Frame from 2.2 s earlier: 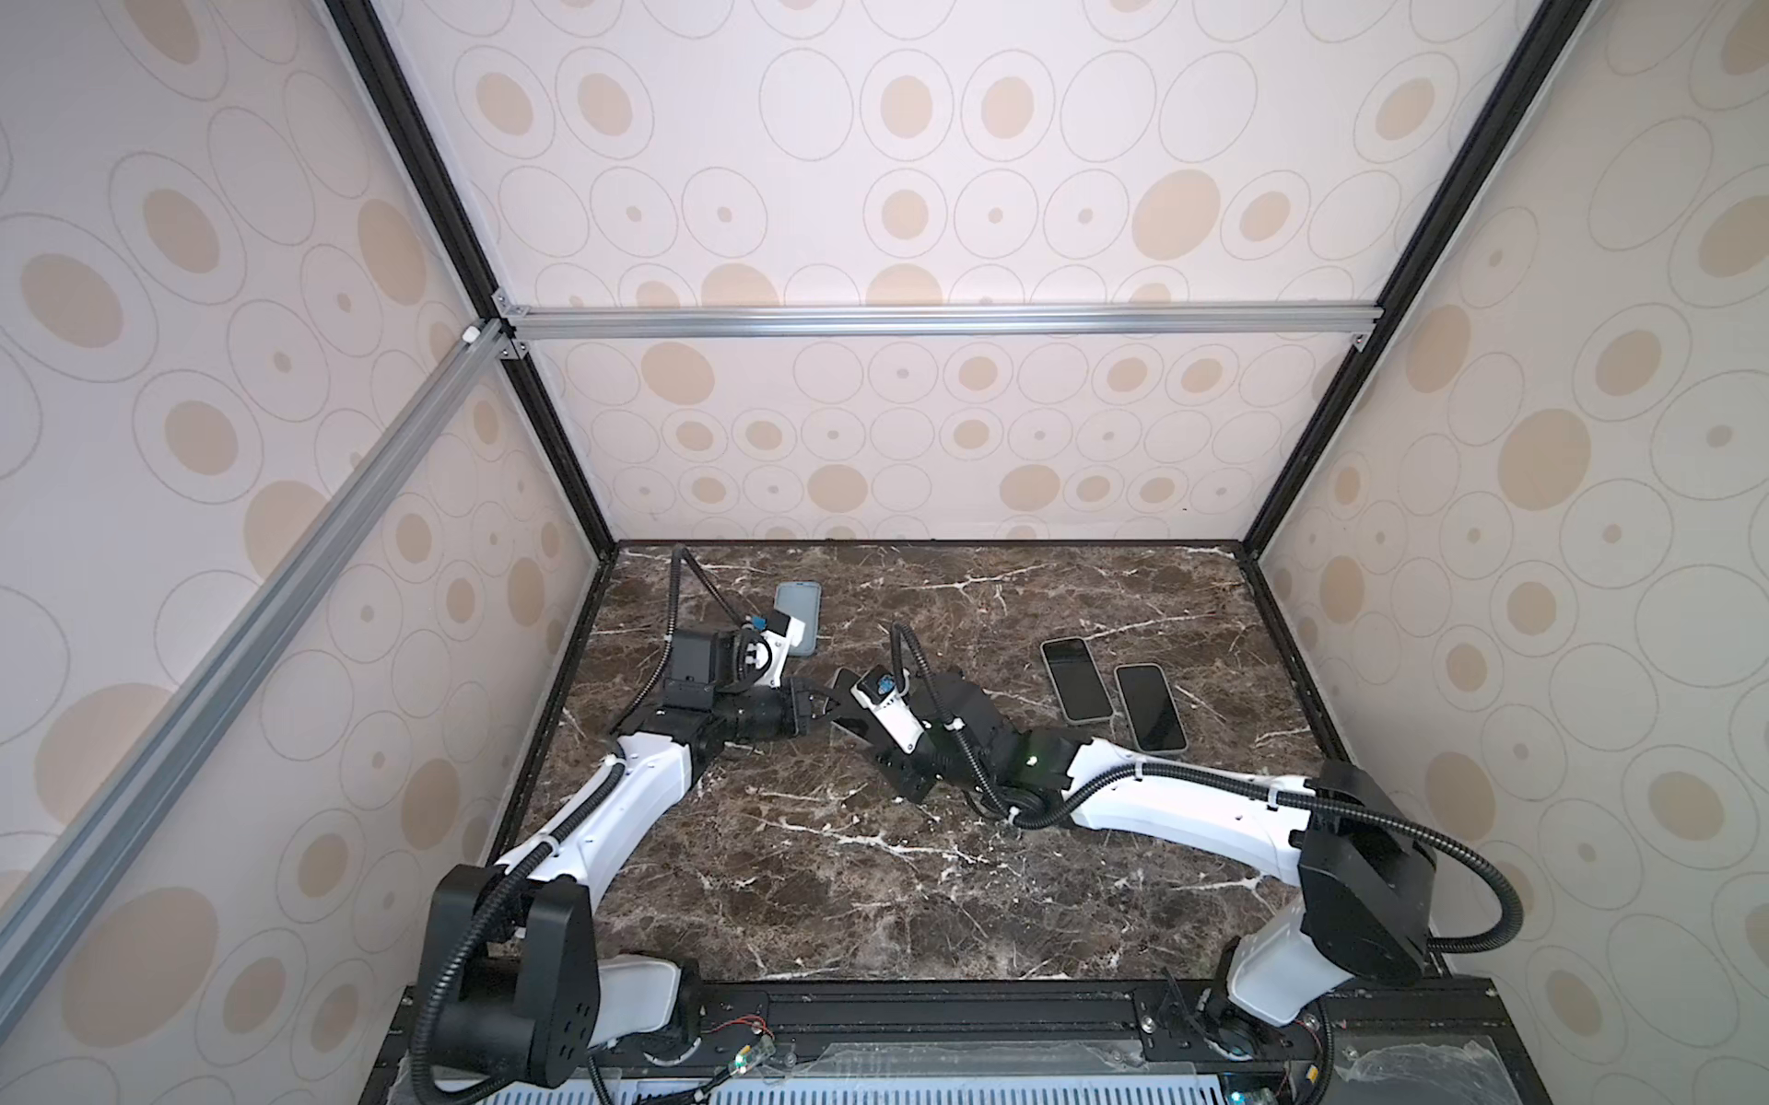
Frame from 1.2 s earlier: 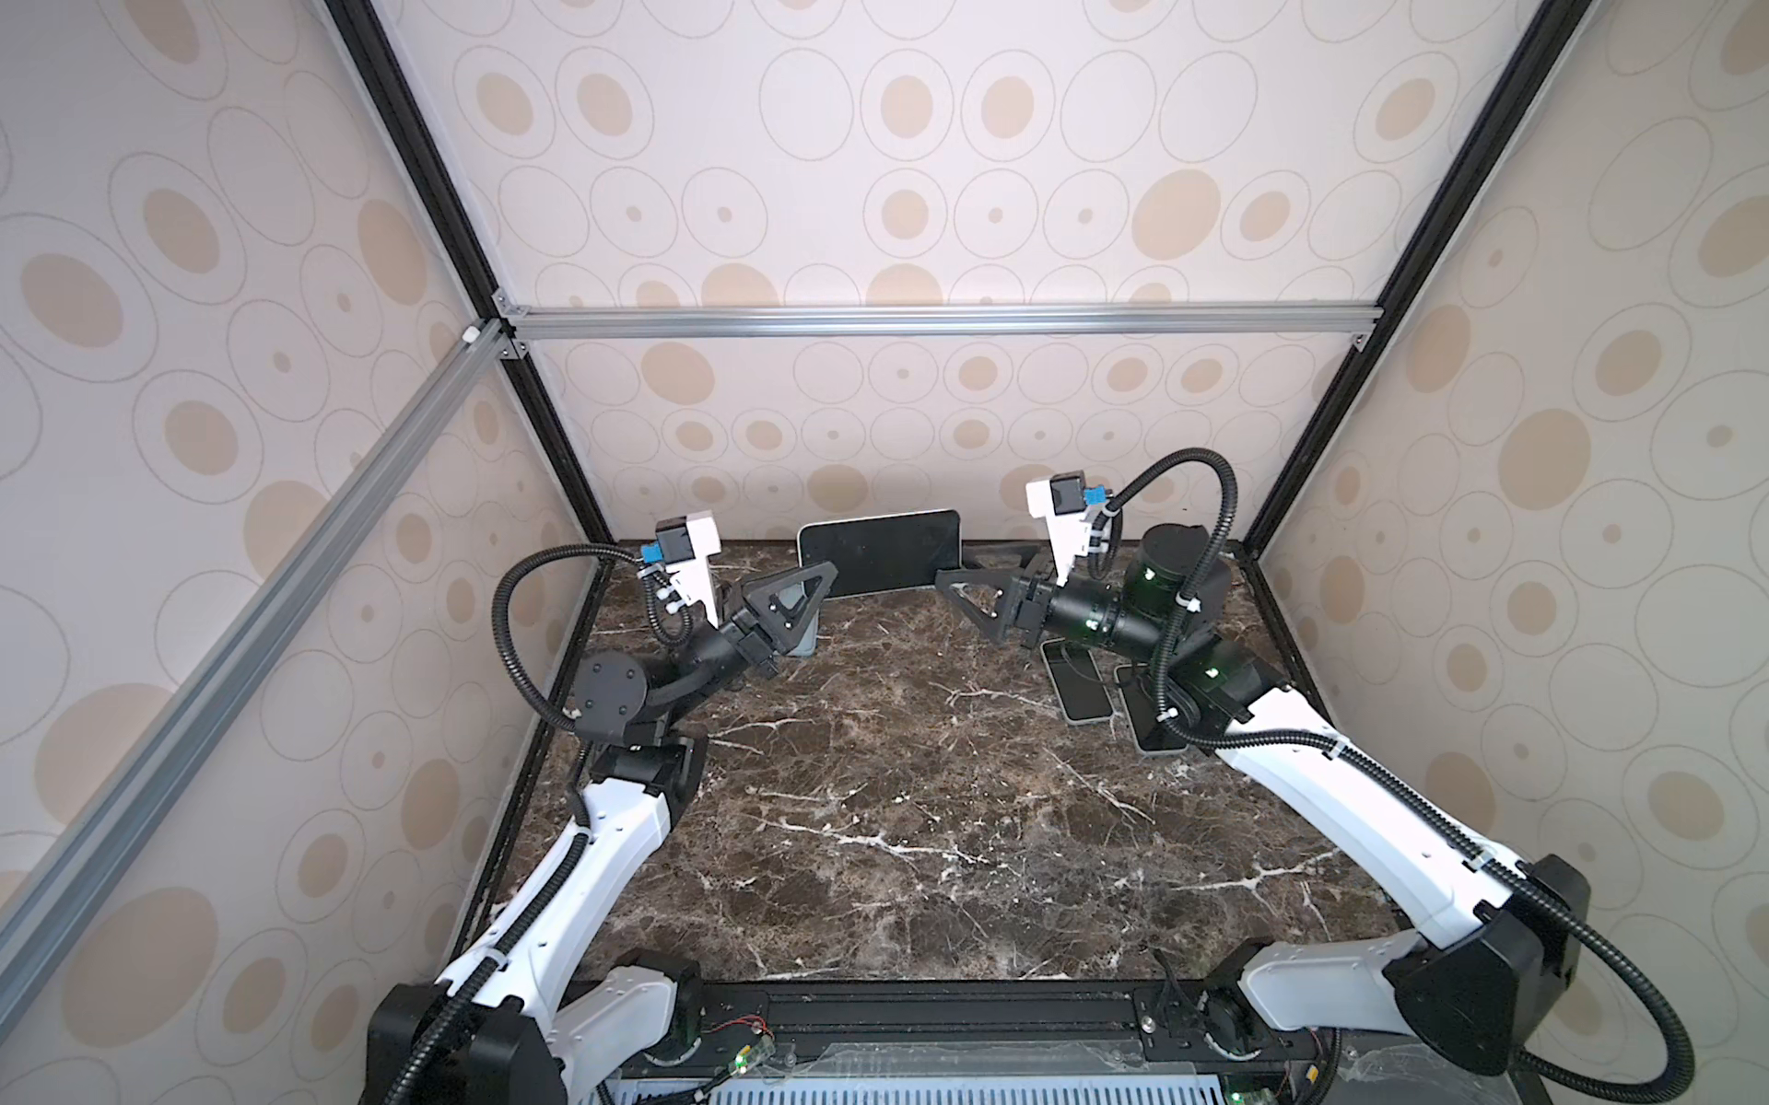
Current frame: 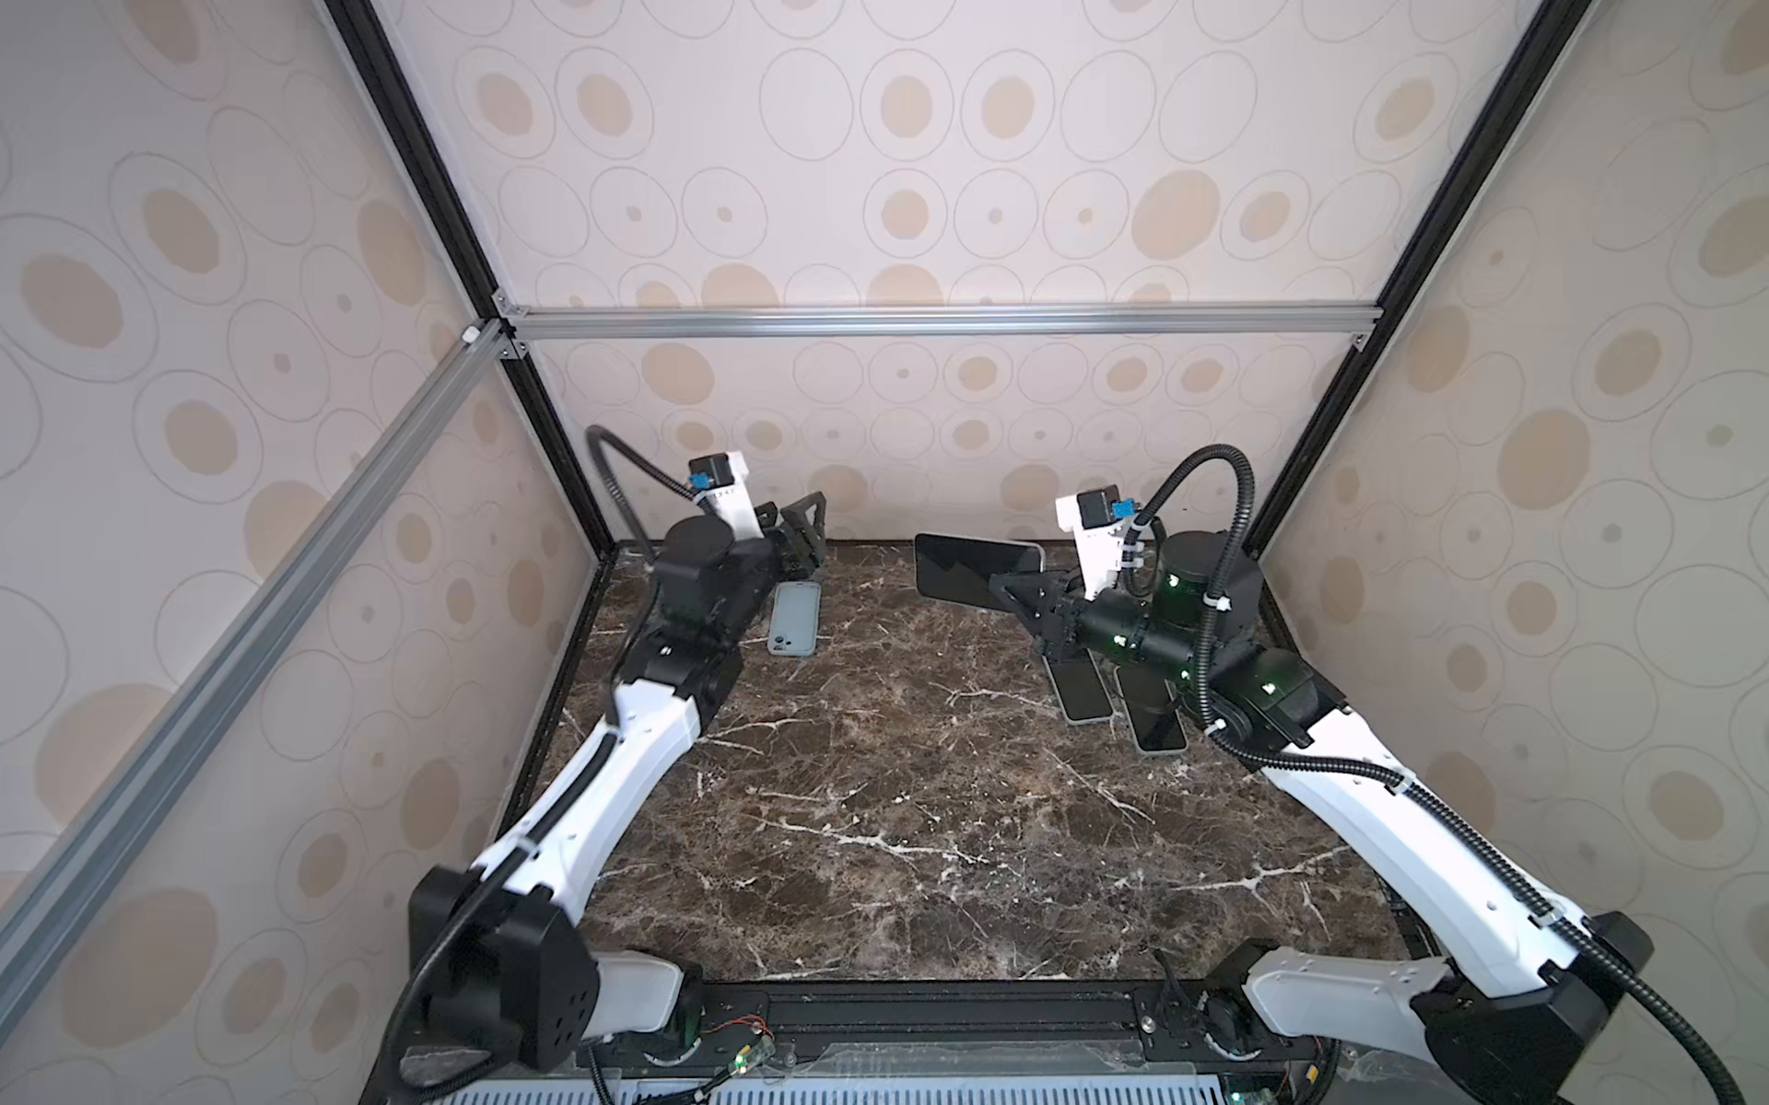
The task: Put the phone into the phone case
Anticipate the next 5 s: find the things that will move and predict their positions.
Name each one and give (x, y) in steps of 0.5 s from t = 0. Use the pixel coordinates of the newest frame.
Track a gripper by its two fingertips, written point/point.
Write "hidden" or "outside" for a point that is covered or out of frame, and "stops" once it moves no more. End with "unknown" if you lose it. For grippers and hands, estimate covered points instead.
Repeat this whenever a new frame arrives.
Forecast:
black smartphone: (978, 572) (1008, 590) (1025, 602) (1026, 605) (1019, 607) (1019, 614) (990, 649) (922, 713) (894, 761) stops
light blue phone case: (796, 619) (796, 619) (797, 619) (807, 638) (851, 715) (892, 781) stops
robot's left gripper: (780, 507)/(823, 499) (809, 614)/(839, 612) (806, 606)/(827, 606) (825, 618)/(827, 618) (882, 707)/(884, 708) (905, 781)/(911, 794) (861, 702)/(904, 746) (811, 752)/(855, 743) (819, 771)/(857, 756) (826, 799)/(858, 786) (844, 794)/(865, 785)
robot's right gripper: (998, 581)/(1001, 579) (1033, 595)/(1036, 594) (1042, 609)/(1046, 607) (1044, 612)/(1047, 611) (1032, 613)/(1035, 612) (1032, 619)/(1035, 618) (1023, 634)/(1026, 634) (924, 720)/(926, 720) (905, 755)/(908, 756) stops

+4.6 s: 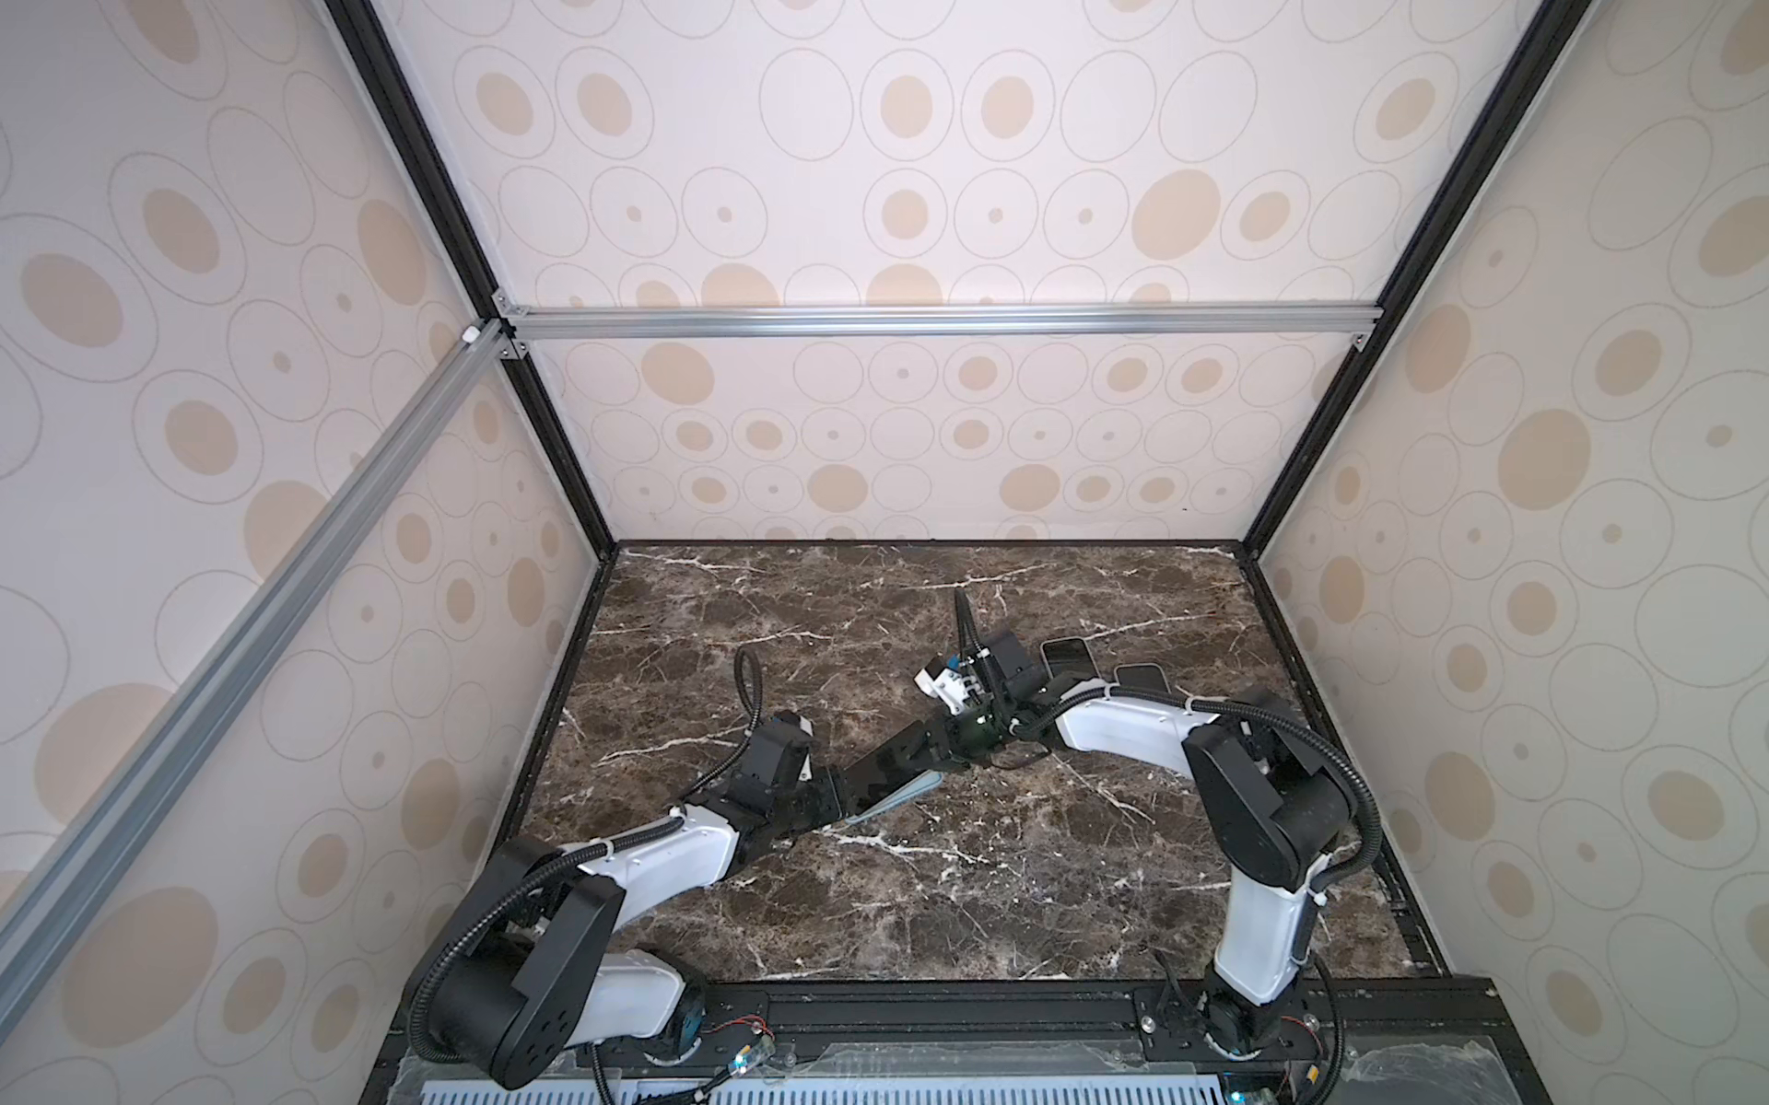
robot's right gripper: (900, 761)/(902, 761) (905, 765)/(907, 765) (911, 773)/(913, 773) (911, 776)/(913, 777) (918, 780)/(932, 784) (923, 784)/(948, 787) (930, 781)/(958, 783) (939, 789)/(958, 790) (952, 799)/(957, 800) stops

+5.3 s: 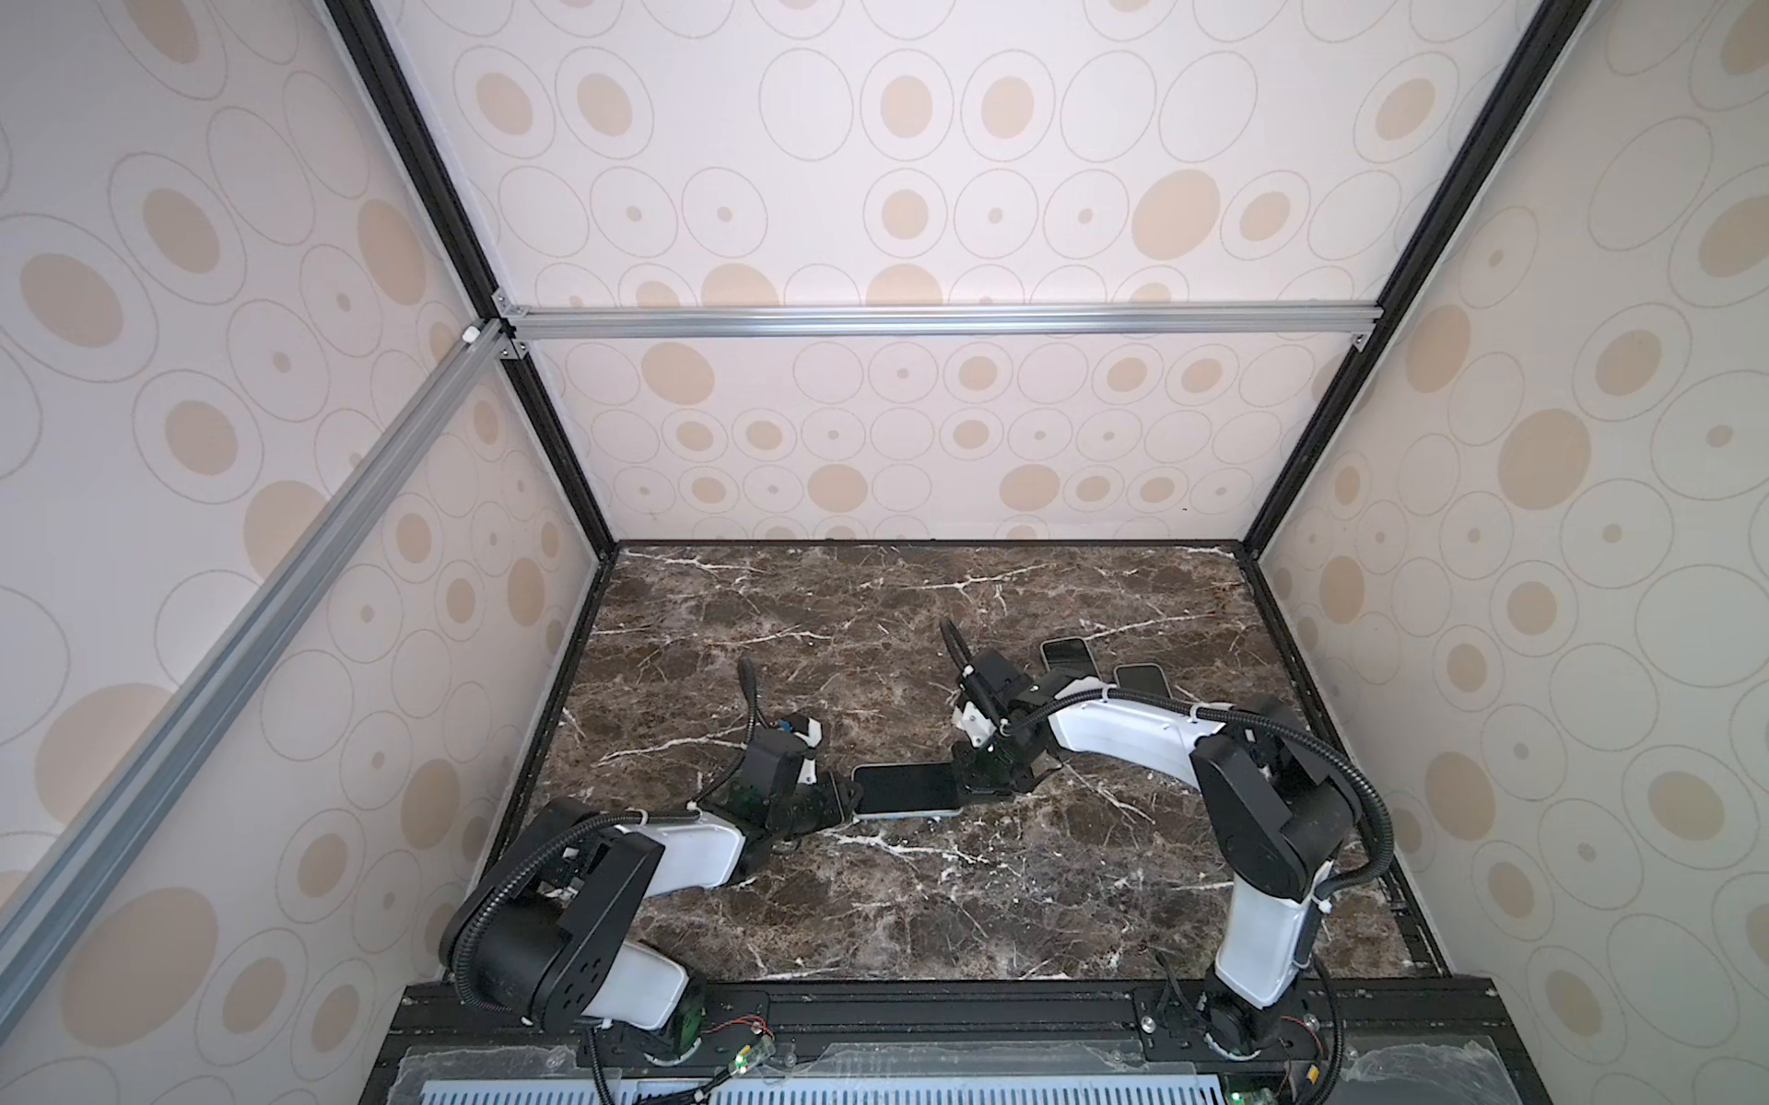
robot's left gripper: (853, 803)/(862, 799) (852, 803)/(861, 799) (850, 801)/(859, 798) (837, 799)/(850, 795) (815, 775)/(832, 772) (807, 764)/(825, 760) (808, 754)/(830, 749) (815, 768)/(836, 762) (826, 775)/(846, 769) (841, 783)/(856, 778) (851, 783)/(864, 780)
robot's right gripper: (957, 806)/(959, 806) (957, 807)/(958, 807) (956, 807)/(958, 807) (950, 800)/(956, 799) (940, 791)/(953, 788) (935, 772)/(954, 767) (942, 750)/(966, 745) (947, 740)/(970, 738) (948, 756)/(962, 755) (953, 769)/(964, 769) (950, 772)/(957, 772)

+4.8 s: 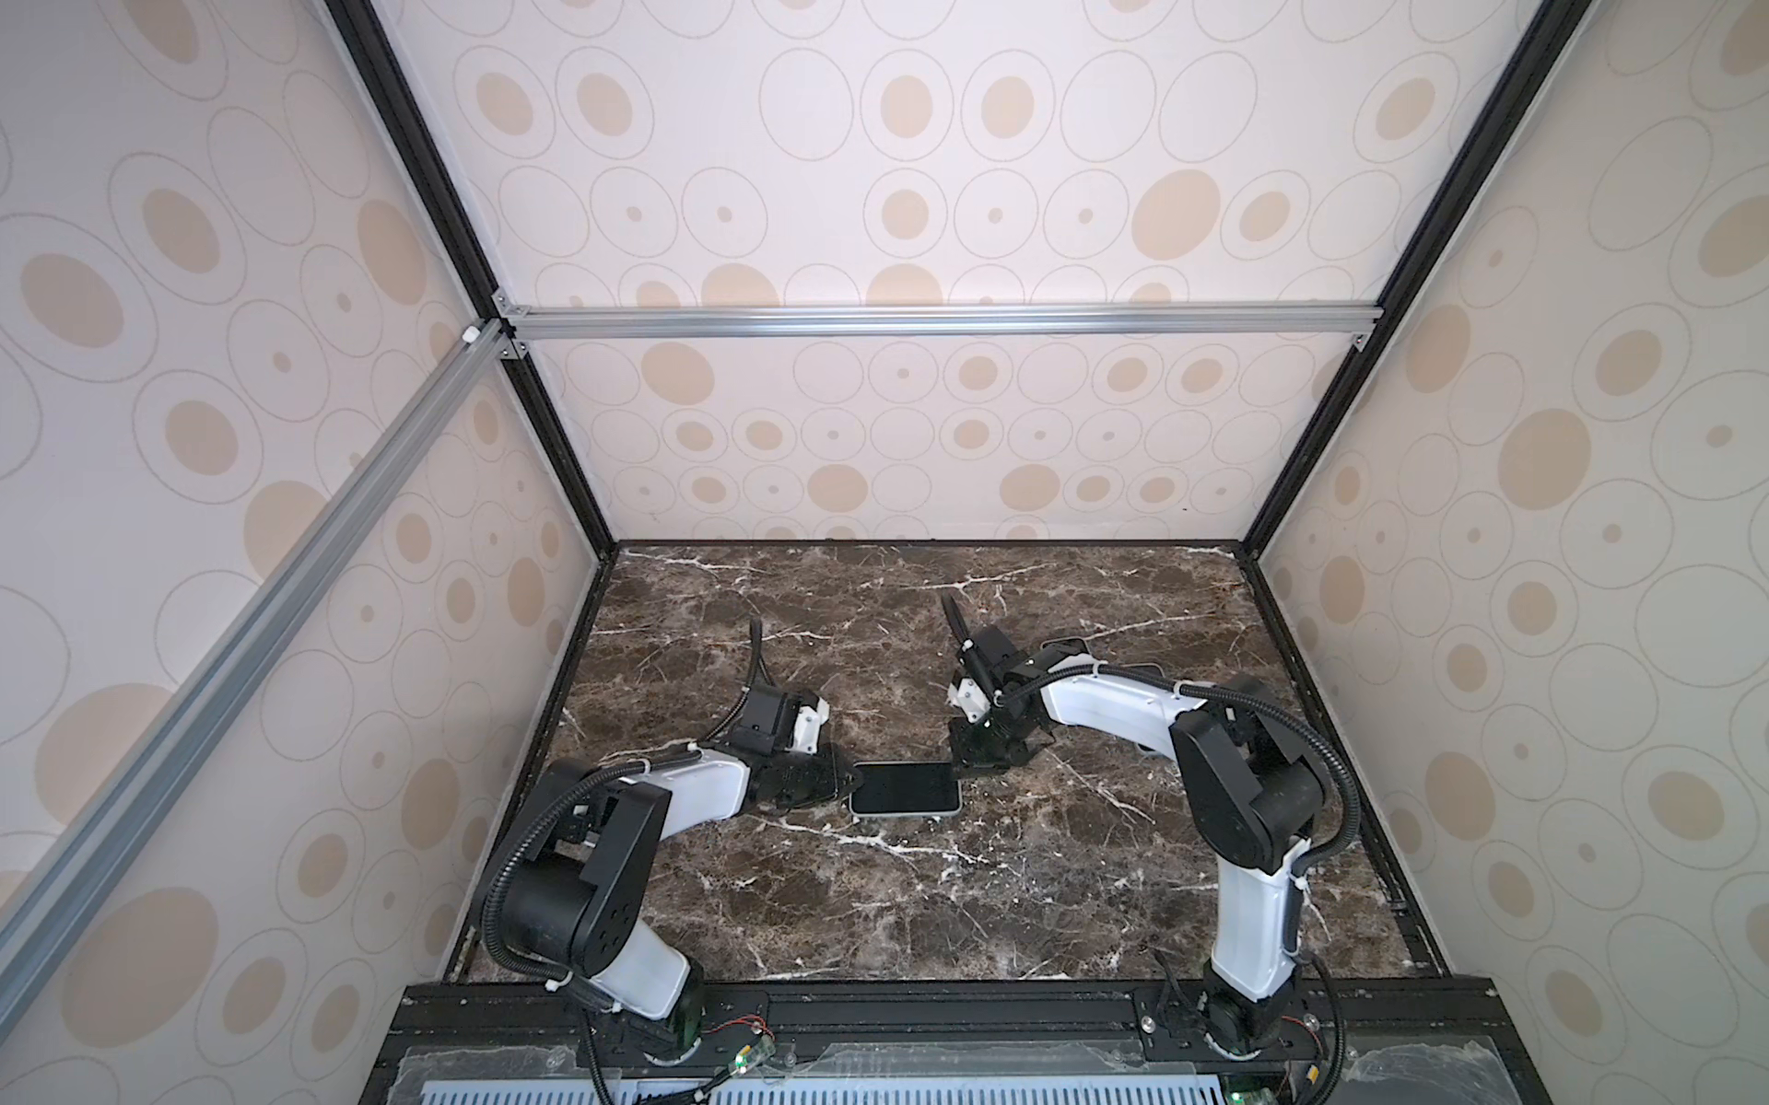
black smartphone: (904, 787) (904, 787) (904, 787) (904, 787) (904, 787) (904, 787) (904, 787) (904, 787) (904, 787) (904, 787) (967, 685)
light blue phone case: (904, 790) (904, 790) (904, 790) (904, 790) (904, 790) (904, 790) (904, 790) (904, 790) (904, 790) (904, 790) (967, 688)
robot's left gripper: (849, 785)/(863, 782) (852, 782)/(862, 780) (852, 781)/(862, 778) (851, 781)/(861, 778) (838, 775)/(851, 772) (818, 689)/(835, 688) (801, 651)/(826, 653) (749, 696)/(801, 703) (723, 705)/(784, 712) stops
robot's right gripper: (950, 770)/(958, 770) (951, 775)/(956, 774) (953, 780)/(957, 780) (948, 780)/(954, 777) (940, 772)/(959, 761) (910, 717)/(943, 687) (908, 708)/(947, 671) (889, 802)/(912, 745) (898, 823)/(916, 763) (896, 808)/(914, 761) (940, 691)/(985, 677)

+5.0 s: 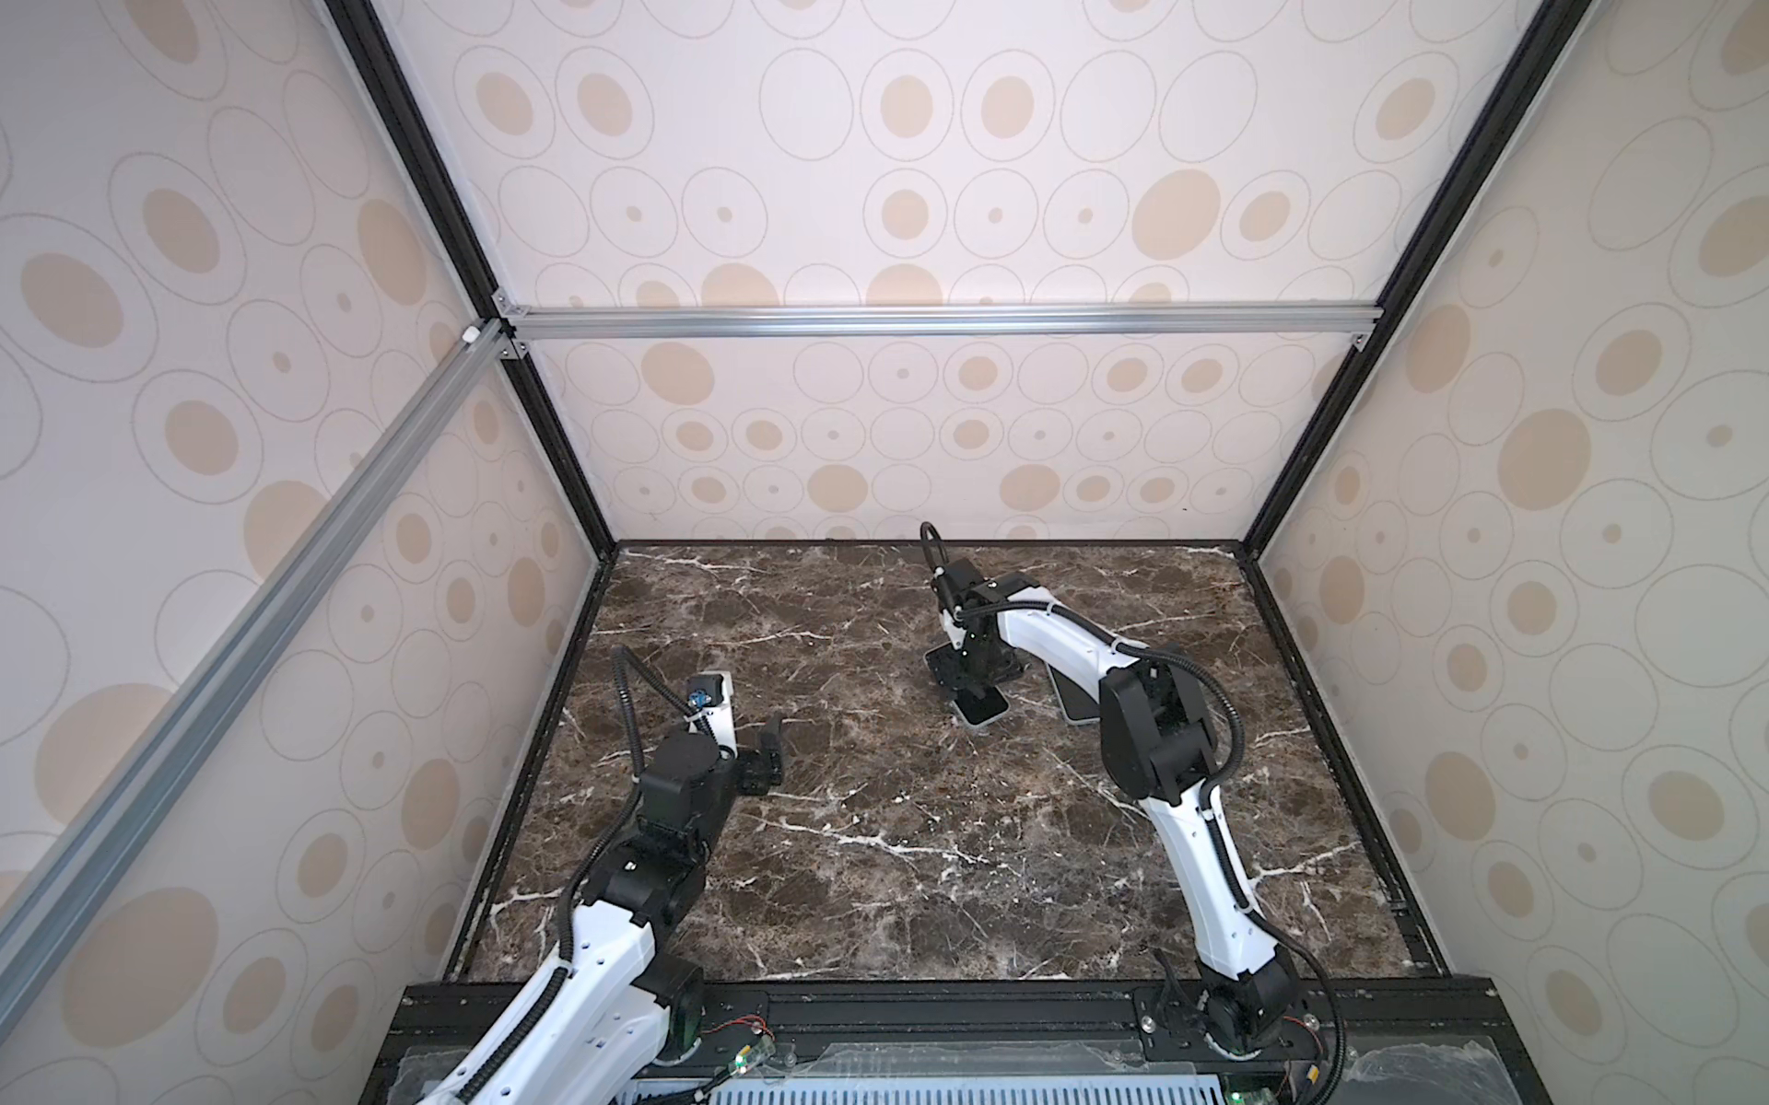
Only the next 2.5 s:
robot's left gripper: (714, 714)/(776, 716) (672, 686)/(739, 666) (610, 720)/(680, 688) (645, 701)/(717, 687) stops
robot's right gripper: (940, 691)/(985, 677) (964, 660)/(1026, 650) (1145, 707)/(1215, 711) (1125, 694)/(1192, 694) stops

